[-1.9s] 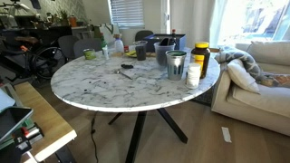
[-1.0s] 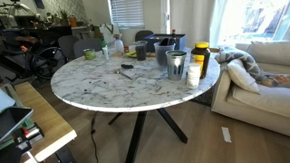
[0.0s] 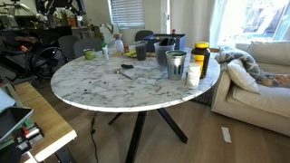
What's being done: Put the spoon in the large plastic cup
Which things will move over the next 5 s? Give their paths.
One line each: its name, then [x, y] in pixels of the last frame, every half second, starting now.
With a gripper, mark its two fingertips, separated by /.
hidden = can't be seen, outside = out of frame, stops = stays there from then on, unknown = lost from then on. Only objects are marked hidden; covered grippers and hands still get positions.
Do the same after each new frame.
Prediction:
gripper: [79, 28]/[55, 28] [96, 22]/[76, 27] [106, 41]/[87, 43] [109, 48]/[89, 50] [111, 49]/[92, 50] [121, 59]/[102, 60] [124, 62]/[106, 65] [124, 65]/[109, 69] [123, 64]/[108, 68] [122, 68]/[110, 72] [123, 73]/[114, 75]

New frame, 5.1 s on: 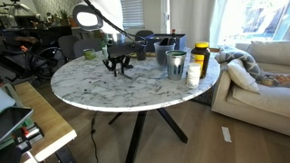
metal spoon: [122, 74] [121, 73] [122, 60] [130, 46] [140, 38] [147, 38] [154, 38] [159, 37] [160, 31] [167, 25] [167, 29]
gripper: [122, 73]/[115, 76] [120, 73]/[119, 73] [120, 59]/[119, 59] [131, 44]/[129, 44] [140, 34]/[139, 34] [154, 19]/[153, 19] [175, 7]/[174, 7] [159, 35]/[158, 36] [161, 27]/[160, 28] [170, 17]/[169, 17] [168, 22]/[167, 22]

